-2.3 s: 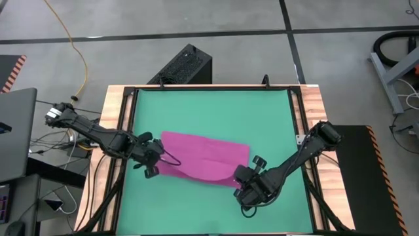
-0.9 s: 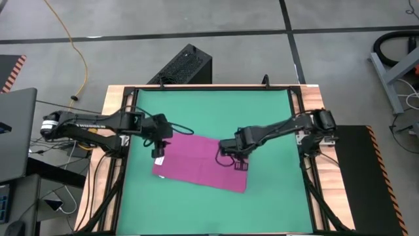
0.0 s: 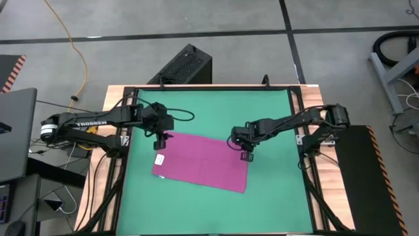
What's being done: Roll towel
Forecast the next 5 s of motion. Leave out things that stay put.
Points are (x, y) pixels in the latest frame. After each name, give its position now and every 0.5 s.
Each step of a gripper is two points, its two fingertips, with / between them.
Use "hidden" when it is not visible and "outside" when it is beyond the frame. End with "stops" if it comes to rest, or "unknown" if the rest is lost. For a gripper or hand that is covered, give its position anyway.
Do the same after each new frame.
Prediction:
magenta towel: (201, 161) (201, 161) (201, 161) (202, 161) (202, 160) (203, 160) (204, 161) (204, 161) (204, 159) (205, 154) (207, 146)
robot's right gripper: (242, 147)/(243, 144) (242, 147)/(243, 142) (244, 148)/(244, 143) (243, 145)/(243, 145) (240, 141)/(240, 141) (245, 146)/(245, 146) (245, 147)/(245, 147) (245, 146)/(245, 146) (245, 147)/(245, 147) (245, 138)/(245, 138) (243, 129)/(243, 129)

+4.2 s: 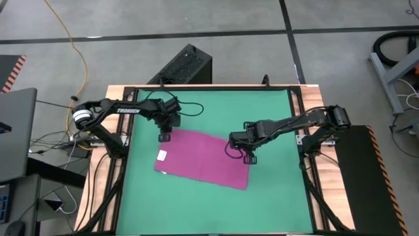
magenta towel: (204, 159) (206, 151) (208, 143) (210, 139) (209, 142) (208, 145) (210, 149) (213, 143) (212, 138) stops
robot's left gripper: (170, 130)/(170, 131) (168, 131)/(168, 131) (170, 129)/(170, 129) (168, 132)/(168, 132) (169, 147)/(169, 147) (171, 161)/(171, 161) (169, 151)/(169, 151) (173, 136)/(173, 136) (169, 130)/(169, 131) (168, 122)/(170, 126) (182, 144)/(182, 144)
robot's right gripper: (245, 146)/(245, 146) (245, 133)/(245, 133) (244, 124)/(244, 124) (248, 116)/(248, 116) (247, 112)/(247, 112) (251, 121)/(251, 121) (254, 122)/(254, 122) (246, 114)/(246, 114) (249, 107)/(250, 106) (241, 102)/(246, 98) (248, 116)/(248, 116)

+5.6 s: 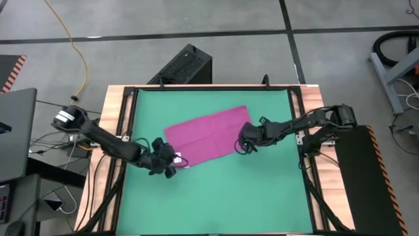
magenta towel: (212, 136) (211, 137) (207, 142) stops
robot's left gripper: (178, 156)/(178, 156) (175, 157)/(175, 157) (169, 150)/(169, 150) (173, 141)/(173, 141) (182, 150)/(182, 150) (182, 154)/(182, 154) (182, 154)/(182, 154) (182, 154)/(182, 154) (182, 154)/(182, 154) (182, 154)/(182, 154) (186, 159)/(186, 159)
robot's right gripper: (250, 132)/(250, 132) (257, 140)/(257, 139) (244, 167)/(245, 167) (239, 160)/(239, 160) (242, 128)/(242, 128) (243, 131)/(245, 127) (247, 128)/(249, 121) (247, 129)/(249, 122) (248, 129)/(249, 123) (250, 128)/(250, 127) (251, 129)/(251, 129)

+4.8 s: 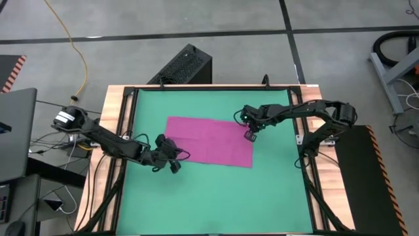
magenta towel: (208, 142) (209, 147) (204, 154) (203, 154) (203, 154) (203, 154) (203, 154) (204, 154) (204, 154) (204, 154) (200, 154)
robot's left gripper: (183, 150)/(183, 150) (186, 161)/(186, 161) (177, 146)/(177, 146) (187, 151)/(187, 151) (195, 168)/(195, 168) (202, 171)/(202, 171) (202, 172)/(202, 172) (201, 173)/(201, 173) (206, 176)/(206, 176) (219, 189)/(219, 189) (198, 190)/(198, 190)
robot's right gripper: (251, 126)/(251, 126) (250, 141)/(250, 141) (242, 176)/(242, 176) (241, 167)/(241, 167) (253, 171)/(256, 169) (240, 171)/(242, 167) (243, 170)/(245, 167) (246, 169)/(249, 167) (247, 171)/(251, 169) (246, 171)/(249, 169) (237, 171)/(240, 168)

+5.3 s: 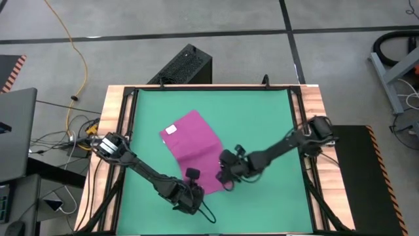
magenta towel: (197, 153) (200, 159) (202, 165) (204, 168) (203, 165) (202, 163) (204, 165) (208, 168) stops
robot's left gripper: (195, 187)/(195, 187) (185, 173)/(185, 173) (181, 152)/(181, 152) (183, 145)/(183, 145) (187, 136)/(187, 136) (192, 156)/(192, 156) (189, 175)/(189, 175) (182, 200)/(182, 200) stops
robot's right gripper: (219, 163)/(222, 160) (224, 170)/(227, 167) (223, 183)/(226, 180) (218, 177)/(220, 174) (220, 165)/(222, 161) (225, 186)/(227, 182) (229, 193)/(230, 189) (227, 215)/(226, 209) (232, 225)/(226, 214) (232, 219)/(226, 210) (233, 218)/(228, 211)

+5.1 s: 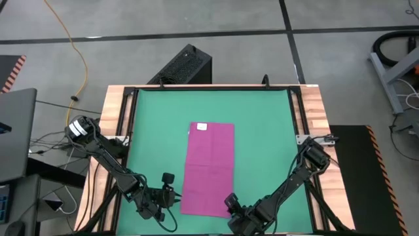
robot's left gripper: (182, 197)/(181, 200) (182, 196)/(181, 199) (183, 195)/(183, 198) (189, 195)/(188, 196) (191, 203)/(191, 203) (189, 203)/(189, 203) (187, 207)/(187, 207) (187, 207)/(187, 207) (185, 202)/(185, 202) stops
robot's right gripper: (233, 218)/(228, 211) (230, 216)/(225, 209) (229, 214)/(229, 214) (227, 212)/(227, 211) (226, 212)/(226, 212) (228, 217)/(228, 217) (225, 212)/(225, 212) (228, 203)/(228, 203) (228, 201)/(228, 201) (229, 199)/(229, 199) (230, 196)/(230, 196)

